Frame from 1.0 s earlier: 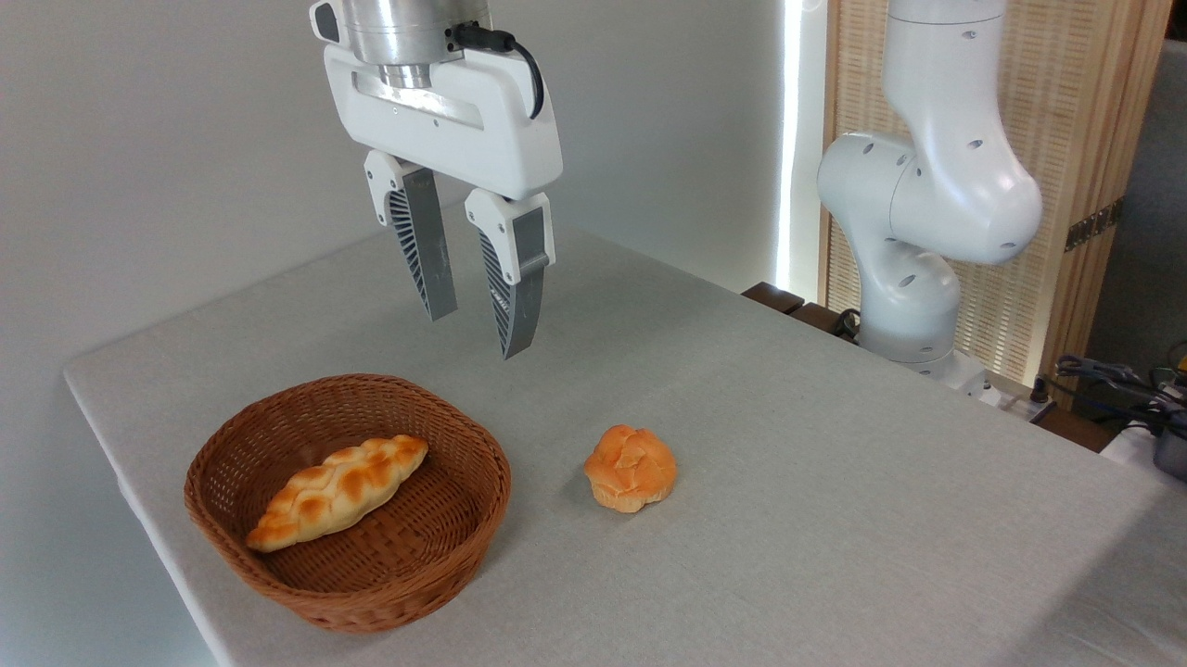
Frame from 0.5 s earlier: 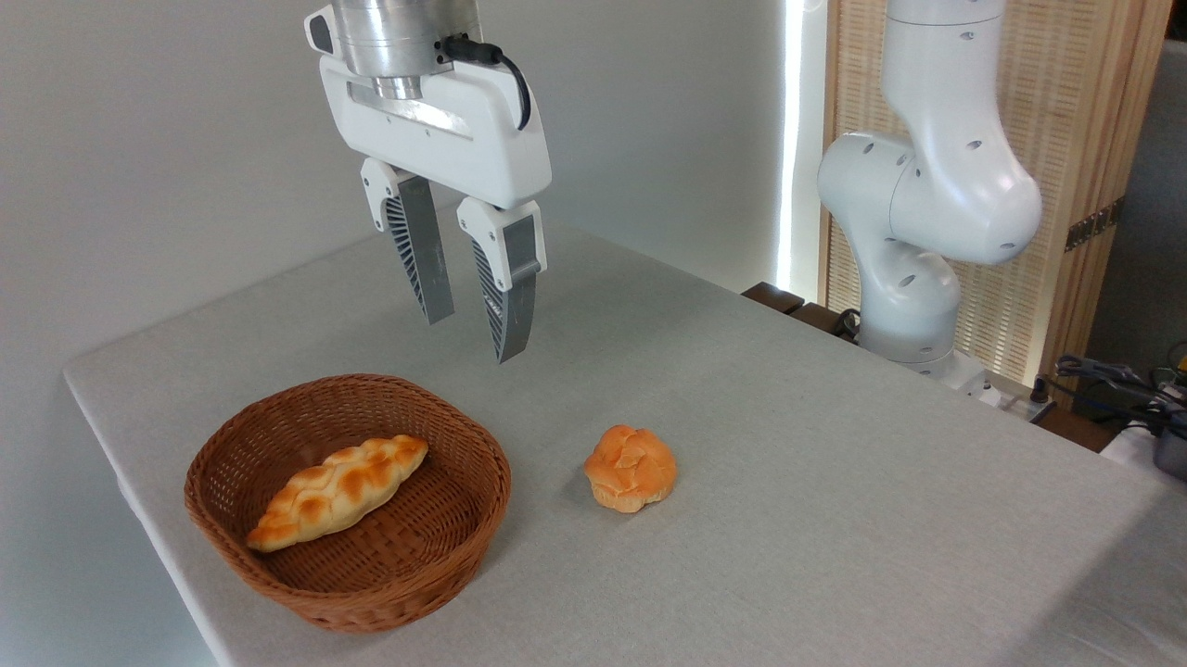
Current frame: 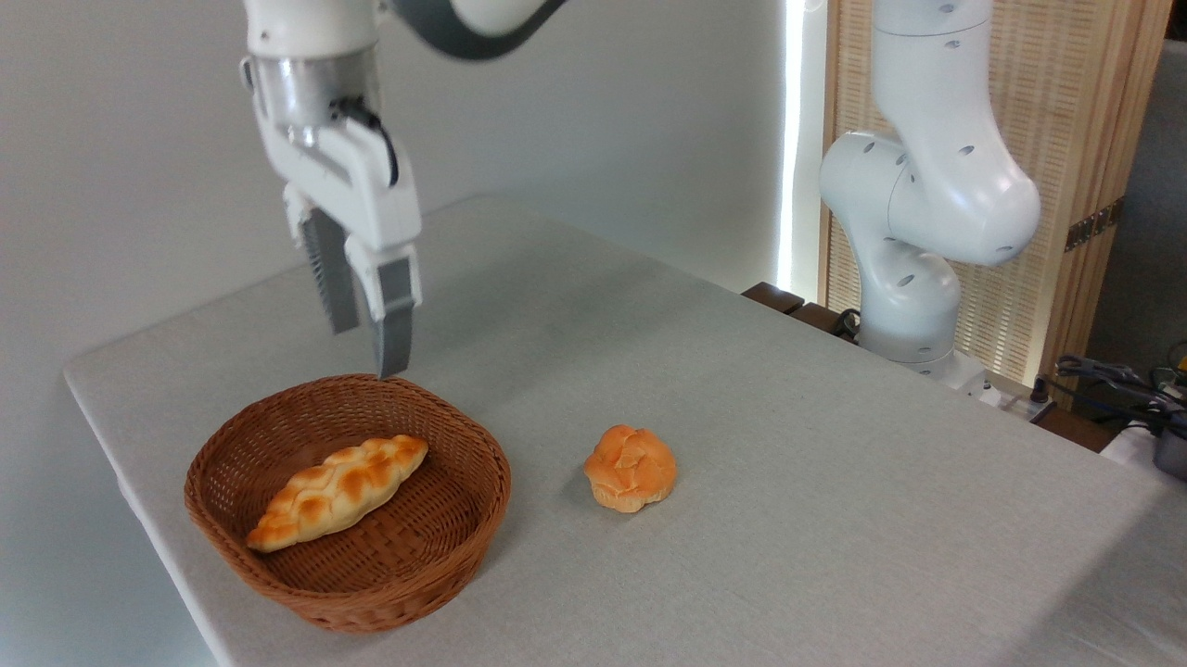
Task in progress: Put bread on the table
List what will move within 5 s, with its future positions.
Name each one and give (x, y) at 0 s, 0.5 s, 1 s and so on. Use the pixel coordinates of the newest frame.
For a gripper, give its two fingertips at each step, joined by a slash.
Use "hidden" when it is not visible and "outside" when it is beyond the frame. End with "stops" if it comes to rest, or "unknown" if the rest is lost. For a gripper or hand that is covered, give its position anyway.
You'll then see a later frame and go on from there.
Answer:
long braided bread: (336, 491) (336, 491) (336, 492) (336, 492) (334, 491) (323, 480) (312, 454) (415, 378) (553, 334) (556, 363) (559, 392)
robot gripper: (345, 330)/(393, 374) (332, 419)/(369, 467) (338, 435)/(368, 477) (344, 450)/(368, 487) (346, 460)/(364, 491) (334, 447)/(348, 471) (325, 419)/(338, 439) (422, 344)/(437, 362) (547, 296)/(562, 313) (512, 296)/(533, 323) (476, 296)/(505, 333)

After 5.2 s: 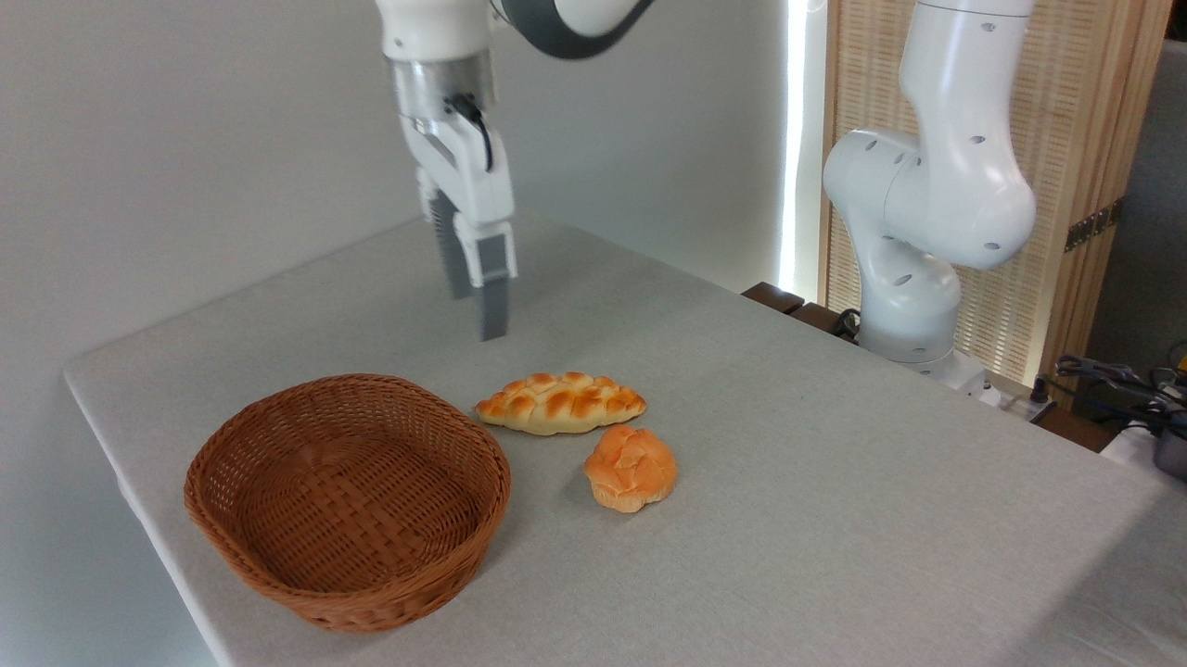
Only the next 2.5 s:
robot gripper: (462, 296)/(493, 337) (420, 306)/(468, 350) (419, 308)/(475, 350) (436, 306)/(494, 348) (441, 309)/(500, 351) (440, 313)/(503, 354)

